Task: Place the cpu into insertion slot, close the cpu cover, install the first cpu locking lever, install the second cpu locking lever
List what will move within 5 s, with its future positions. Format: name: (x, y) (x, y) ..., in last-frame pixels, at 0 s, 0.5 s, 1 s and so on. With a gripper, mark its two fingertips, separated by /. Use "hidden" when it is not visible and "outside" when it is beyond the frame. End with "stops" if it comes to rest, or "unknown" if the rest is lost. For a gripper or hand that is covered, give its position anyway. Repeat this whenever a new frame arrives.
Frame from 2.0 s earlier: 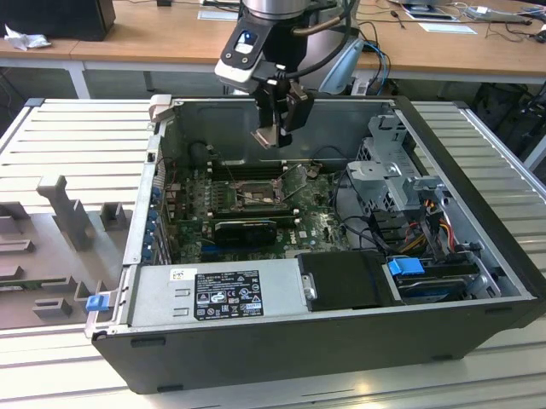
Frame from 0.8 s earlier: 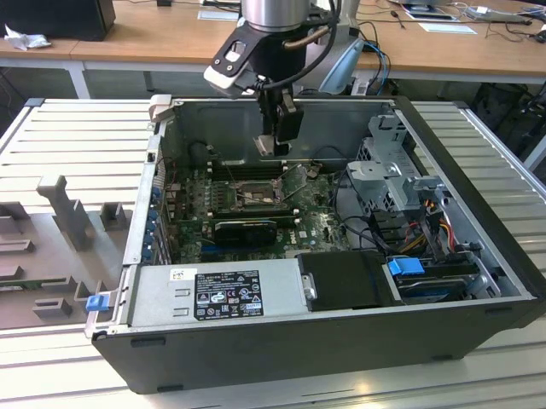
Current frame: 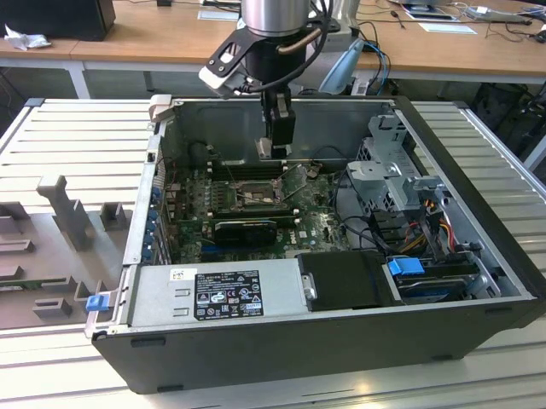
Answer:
silver CPU chip: (273, 149) (273, 155) (273, 161) (272, 165) (270, 169) (269, 172) (268, 176) (268, 179) (266, 182) (263, 185) (260, 187)
gripper: (277, 159)/(273, 141) (276, 163)/(275, 145) (274, 173)/(275, 155) (275, 176)/(273, 158) (275, 178)/(272, 160) (273, 183)/(269, 165) (272, 188)/(270, 170) (270, 190)/(268, 172) (268, 194)/(266, 176) (263, 196)/(262, 178) (262, 197)/(260, 179)

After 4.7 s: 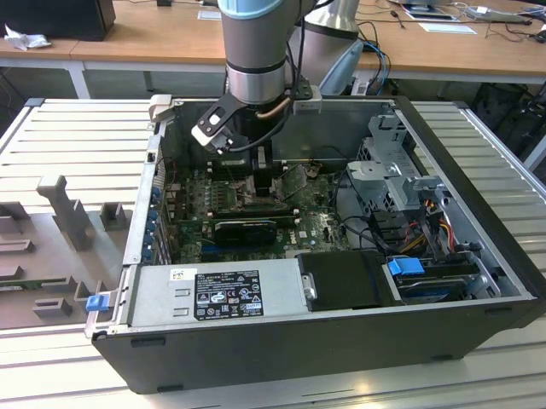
gripper: (263, 196)/(261, 178) (261, 198)/(260, 180) (261, 202)/(259, 184) (260, 202)/(258, 185) (259, 202)/(258, 185) (259, 204)/(258, 187) (259, 204)/(258, 187) (260, 203)/(258, 183) (260, 199)/(258, 184) stops

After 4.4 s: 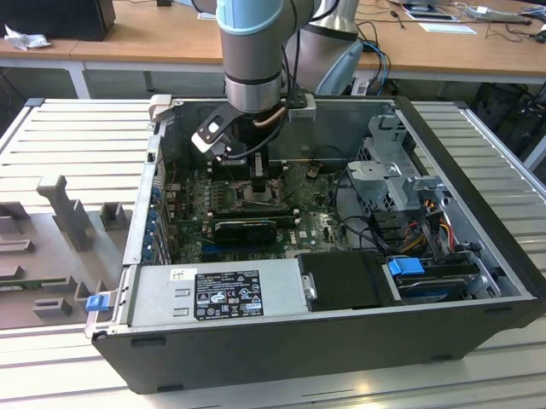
gripper: (259, 194)/(259, 188) (259, 189)/(259, 188) (259, 185)/(259, 185) (264, 184)/(264, 184) stops

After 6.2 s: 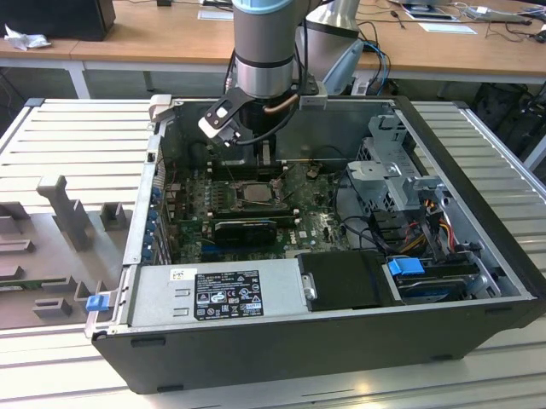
gripper: (264, 181)/(264, 181) (264, 180)/(264, 180) (264, 177)/(264, 177) (264, 175)/(264, 175) (264, 175)/(264, 174) (266, 174)/(266, 174) (266, 171)/(266, 170) (271, 169)/(271, 169) (275, 165)/(275, 165) (277, 165)/(277, 165) (279, 165)/(279, 165)

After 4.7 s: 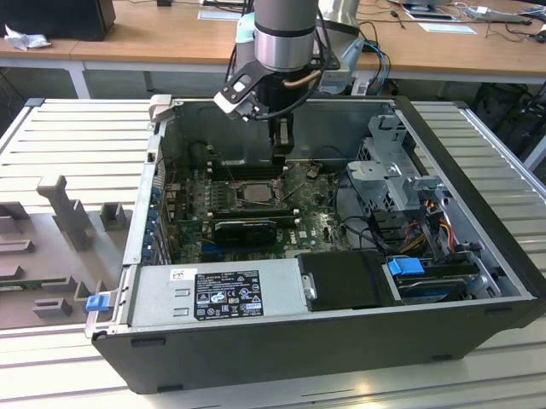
gripper: (278, 165)/(278, 165) (280, 165)/(280, 165) (283, 165)/(283, 165) (285, 165)/(285, 165) (290, 165)/(290, 165) (308, 166)/(307, 166) (313, 170)/(313, 170) (313, 174)/(313, 174) (308, 175)/(308, 174) (306, 175)/(306, 174) (302, 175)/(302, 175)

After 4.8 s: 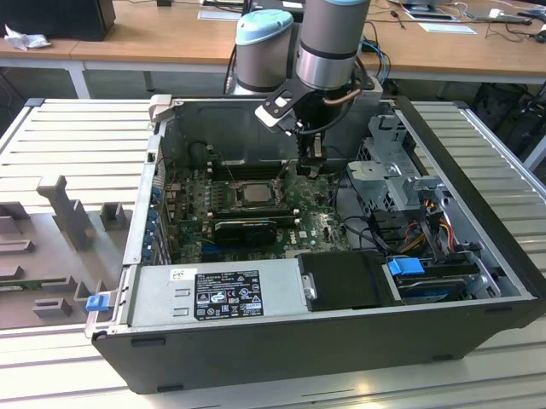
gripper: (303, 175)/(303, 174) (300, 175)/(300, 175) (299, 175)/(299, 175) (298, 175)/(298, 175) (297, 175)/(297, 175) (296, 175)/(296, 175) (295, 175)/(295, 175) (293, 175)/(293, 175) (290, 175)/(290, 175) (288, 175)/(288, 175) (284, 175)/(284, 175)

